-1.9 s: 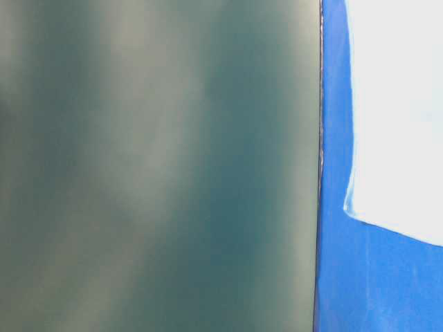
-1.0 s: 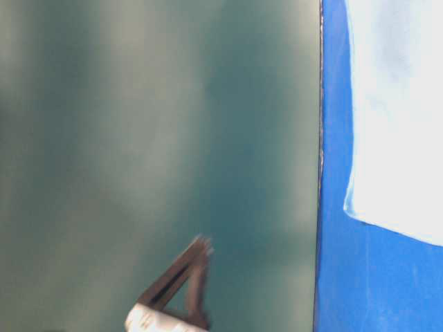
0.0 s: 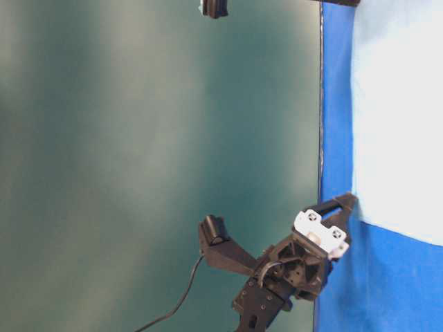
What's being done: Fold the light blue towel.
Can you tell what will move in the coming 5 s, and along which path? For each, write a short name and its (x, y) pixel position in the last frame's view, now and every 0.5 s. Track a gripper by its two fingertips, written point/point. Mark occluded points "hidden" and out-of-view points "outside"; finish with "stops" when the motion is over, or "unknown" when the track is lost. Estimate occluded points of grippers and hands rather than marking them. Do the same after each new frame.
light blue towel: (400, 116) (401, 116) (391, 114) (390, 113) (405, 117) (416, 119) (419, 119) (423, 119) stops
robot's left gripper: (332, 211)/(344, 190) (349, 202)/(351, 199) (312, 195)/(314, 192) (307, 198)/(310, 195) (360, 214)/(365, 214) (438, 236)/outside outside (424, 209)/outside (348, 198)/(378, 195) (351, 189)/(381, 181) (395, 204)/(408, 200)
robot's right gripper: (354, 12)/outside outside (315, 1)/outside outside outside outside outside outside outside outside outside

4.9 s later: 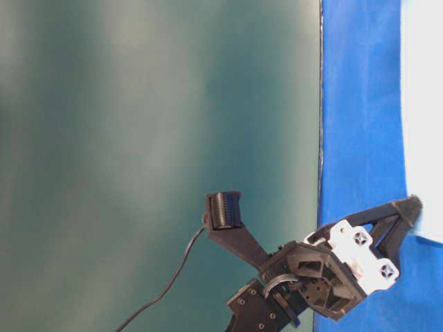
light blue towel: (424, 118) (421, 116) (398, 115) (356, 112) (351, 101) (343, 41) (328, 25) (301, 10) (334, 9) (387, 48) (396, 78)
robot's left gripper: (388, 204)/(411, 196) (408, 206)/(414, 204) (346, 197)/(349, 196) (270, 195)/(272, 193) (257, 163)/(259, 162) (234, 17)/(236, 13) outside outside outside (405, 16)/(413, 11) (418, 49)/(436, 42)
robot's right gripper: outside outside outside outside outside (246, 18)/(242, 10) (240, 69)/(236, 60) (240, 29)/(235, 20) (269, 43)/(263, 35) (297, 128)/(291, 120) (306, 137)/(299, 127)

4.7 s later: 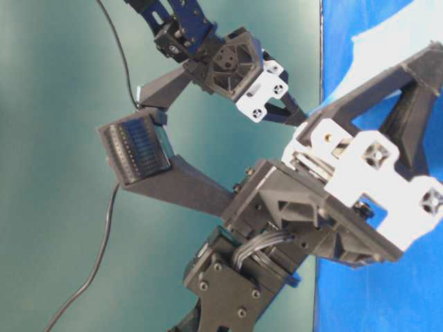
light blue towel: (395, 73) (398, 82) (401, 91) (401, 91) (401, 91) (401, 91) (401, 91) (401, 91) (401, 91) (401, 91) (392, 91)
robot's left gripper: (430, 49)/(439, 46) (412, 72)/outside (330, 143)/(378, 150) (221, 238)/(231, 253) outside outside (226, 216)/(232, 208) (311, 169)/(329, 144) (347, 167)/(359, 151) (362, 159)/(366, 155) (320, 153)/(323, 150)
robot's right gripper: (301, 132)/(295, 123) (311, 144)/(294, 119) (293, 120)/(277, 97) (214, 26)/(212, 26) outside outside outside (347, 52)/(328, 35) (365, 59)/(349, 42) (368, 50)/(361, 43) (328, 48)/(322, 41)

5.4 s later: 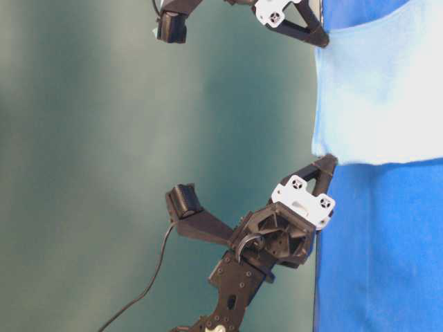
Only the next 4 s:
light blue towel: (383, 91) (401, 86) (417, 82) (425, 80) stops
robot's left gripper: (322, 157)/(325, 154) (353, 152)/(358, 149) (420, 141)/(430, 141) outside outside (365, 152)/(420, 158) (198, 243)/(202, 279) outside outside
robot's right gripper: (324, 48)/(318, 41) (335, 30)/(328, 27) outside outside outside outside outside outside outside

